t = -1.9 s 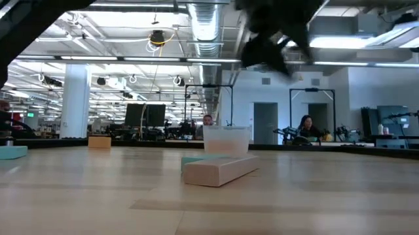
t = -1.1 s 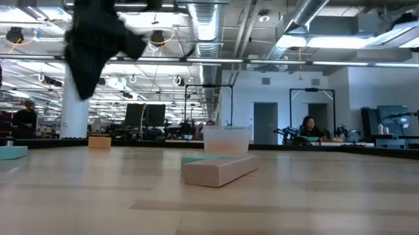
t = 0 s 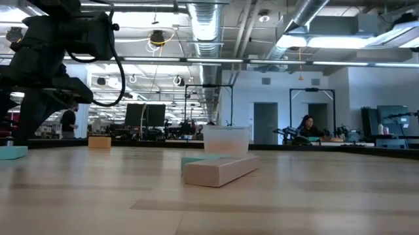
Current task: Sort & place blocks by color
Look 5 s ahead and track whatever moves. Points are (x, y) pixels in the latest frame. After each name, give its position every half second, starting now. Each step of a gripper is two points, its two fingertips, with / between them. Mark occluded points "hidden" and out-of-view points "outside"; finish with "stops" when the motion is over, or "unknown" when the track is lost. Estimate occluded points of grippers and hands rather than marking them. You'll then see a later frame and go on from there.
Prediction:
teal block: (10, 153) (10, 153) (7, 153) (48, 140) (92, 112) (135, 39) hidden hidden hidden hidden hidden
robot's left gripper: outside/(13, 143) outside/(21, 144) outside/(11, 165) outside/(4, 165) (97, 128)/(109, 124) (101, 36)/(111, 24) outside outside outside (154, 62)/(169, 33) (121, 107)/(131, 103)

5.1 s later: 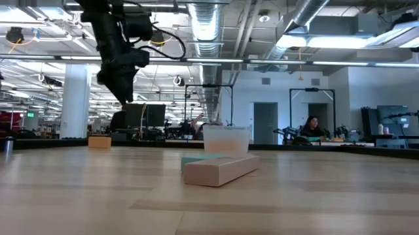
orange block: (100, 142) (100, 142) (100, 142) (103, 142) (147, 131) (202, 118) (221, 146) stops
pink block: (221, 170) (221, 170) (221, 170) (221, 170) (221, 170) (221, 170) (221, 170) (221, 170) (221, 170) (220, 170) (212, 169)
robot's left gripper: (123, 104)/(130, 102) (112, 123)/(105, 125) (109, 140)/(98, 142) (104, 143)/(101, 143) (158, 114)/(158, 114) (218, 102)/(219, 101) (222, 108)/(230, 102) (213, 89)/(218, 82) outside (164, 34)/(163, 14) (155, 40)/(153, 22)
robot's right gripper: outside outside outside outside outside outside outside outside outside (287, 68)/(246, 85) (265, 166)/(222, 157)

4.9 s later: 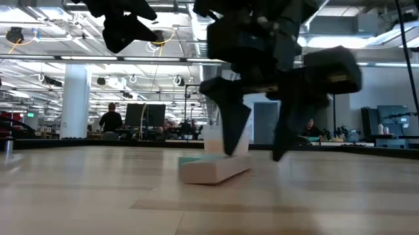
pink block: (215, 169) (200, 167) (192, 160) (185, 154) (323, 37) hidden hidden hidden hidden hidden hidden
teal block: (201, 163) (185, 162) (190, 131) (30, 174) (25, 176) stops
robot's left gripper: (156, 40)/(155, 22) (150, 43)/(147, 26) (145, 49)/(142, 33) (142, 55)/(140, 41) (142, 56)/(140, 41) (146, 56)/(146, 42) (156, 52)/(157, 38) (156, 52)/(157, 38) (156, 52)/(157, 38) (155, 53)/(156, 39) (119, 47)/(108, 22)
robot's right gripper: (280, 155)/(232, 152) (239, 142)/(207, 137) (231, 164)/(202, 157) (233, 163)/(227, 162) (401, 27)/(390, 36) outside outside outside outside outside outside

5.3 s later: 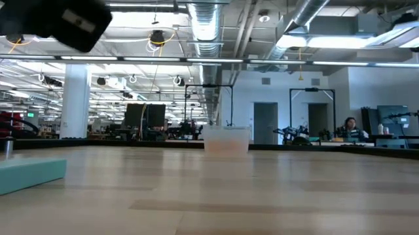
teal block: (25, 176) (25, 176) (25, 176) (21, 177) (18, 151) (17, 107) hidden hidden hidden hidden hidden
robot's left gripper: outside outside (40, 138)/outside (49, 158)/outside (40, 184)/outside (8, 176)/outside (38, 24)/(11, 8) outside outside outside (128, 21)/(110, 11)
robot's right gripper: outside outside outside outside outside outside outside/(411, 32) outside/(365, 26) (413, 0)/(355, 31) (385, 13)/(340, 38) (314, 32)/(295, 50)

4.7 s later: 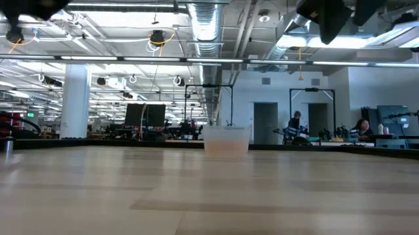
robot's left gripper: outside (178, 6)/outside outside (146, 15)/(146, 15) (129, 37)/(129, 37) (118, 55)/(118, 55) (117, 65)/(117, 65) stops
robot's right gripper: (364, 21)/(328, 43) (272, 29)/(263, 46) (250, 3)/(250, 12) (285, 10)/(284, 12) (301, 45)/(301, 45) (315, 72)/(315, 72) (319, 79)/(319, 79) (319, 83)/(319, 83) stops

